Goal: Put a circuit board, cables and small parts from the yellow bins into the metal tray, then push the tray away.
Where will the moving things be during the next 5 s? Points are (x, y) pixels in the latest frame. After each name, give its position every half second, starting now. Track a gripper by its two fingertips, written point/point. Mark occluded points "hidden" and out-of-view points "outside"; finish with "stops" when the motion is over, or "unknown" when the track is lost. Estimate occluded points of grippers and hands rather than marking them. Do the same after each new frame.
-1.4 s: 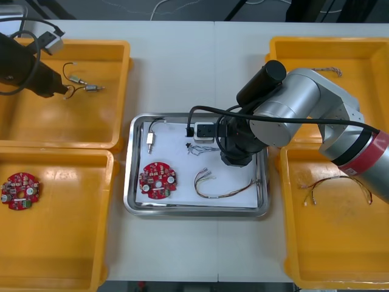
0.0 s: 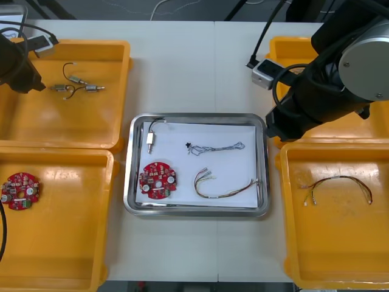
small metal motor with wire: (62, 89) (62, 89) (62, 89) (63, 89) (65, 89) (61, 84) (48, 72) (63, 79) (97, 98) (128, 120) hidden
robot's left gripper: (43, 87)/(33, 73) (57, 86)/(47, 72) (68, 88)/(58, 75) (66, 95)/(58, 84) (65, 92)/(62, 88) (68, 91)/(65, 87) (46, 73)/(44, 68) (49, 63)/(46, 59) (94, 76)/(89, 72) (131, 125)/(124, 124) (152, 132)/(146, 130)
robot's right gripper: (267, 134)/(281, 119) (298, 130)/(319, 124) (335, 140)/(357, 140) (354, 153)/(378, 155) (356, 160)/(379, 163) (356, 164)/(379, 167) stops

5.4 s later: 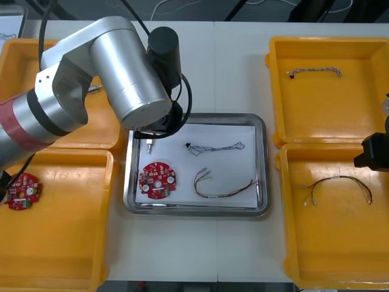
robot's left gripper: (161, 126)/(155, 126) (166, 133)/(161, 132) (168, 135)/(162, 134) (169, 135)/(163, 134) (174, 135)/(157, 132) (174, 138)/(155, 134) (156, 118)/(133, 117) (111, 97)/(89, 94) (35, 116)/(11, 118) (14, 136)/outside (24, 133)/(0, 134)
robot's right gripper: (356, 165)/(379, 167) (356, 165)/(379, 167) (356, 165)/(379, 167) (356, 165)/(379, 167) (356, 165)/(379, 167) (356, 165)/(379, 167) (346, 160)/(368, 162) (298, 160)/(318, 153) (255, 172)/(272, 160) (211, 188)/(221, 169) (199, 204)/(202, 183)

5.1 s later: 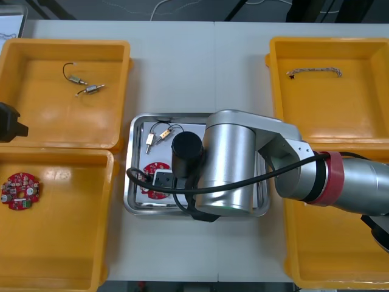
small metal motor with wire: (167, 133) (167, 133) (167, 133) (168, 133) (168, 126) (173, 105) (174, 84) (172, 69) (170, 57) (168, 47) (167, 43)
small metal motor with wire: (151, 137) (151, 137) (151, 137) (152, 137) (153, 130) (157, 108) (159, 89) (158, 74) (155, 61) (153, 50) (153, 46)
metal tray with white liner: (197, 164) (197, 164) (197, 164) (197, 165) (197, 158) (200, 134) (203, 110) (202, 92) (199, 78) (196, 67) (196, 62)
red circuit board: (157, 181) (157, 181) (157, 181) (158, 181) (158, 173) (162, 149) (166, 126) (166, 110) (164, 95) (161, 84) (161, 79)
grey twisted cable: hidden (215, 148) (215, 148) (215, 149) (215, 142) (218, 121) (219, 98) (217, 81) (213, 68) (210, 58) (209, 53)
multicoloured cable: (221, 186) (221, 186) hidden hidden (220, 174) (224, 156) (225, 132) hidden hidden hidden hidden
robot's right gripper: (199, 208)/(202, 186) (197, 216)/(198, 195) (196, 225)/(198, 204) (199, 218)/(199, 212) (197, 211)/(197, 205) (200, 183)/(200, 178) (206, 152)/(206, 147) (207, 134)/(207, 130) (204, 118)/(204, 114) (199, 105)/(199, 101) (199, 101)/(199, 95)

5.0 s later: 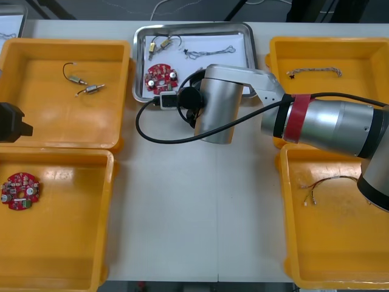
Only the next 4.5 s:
robot's right gripper: (199, 101)/(199, 95) (201, 117)/(200, 98) (200, 123)/(206, 102) (238, 135)/(253, 118) (289, 142)/(311, 132) (333, 149)/(358, 147) (366, 157)/outside (367, 156)/outside (366, 153)/outside (366, 153)/outside

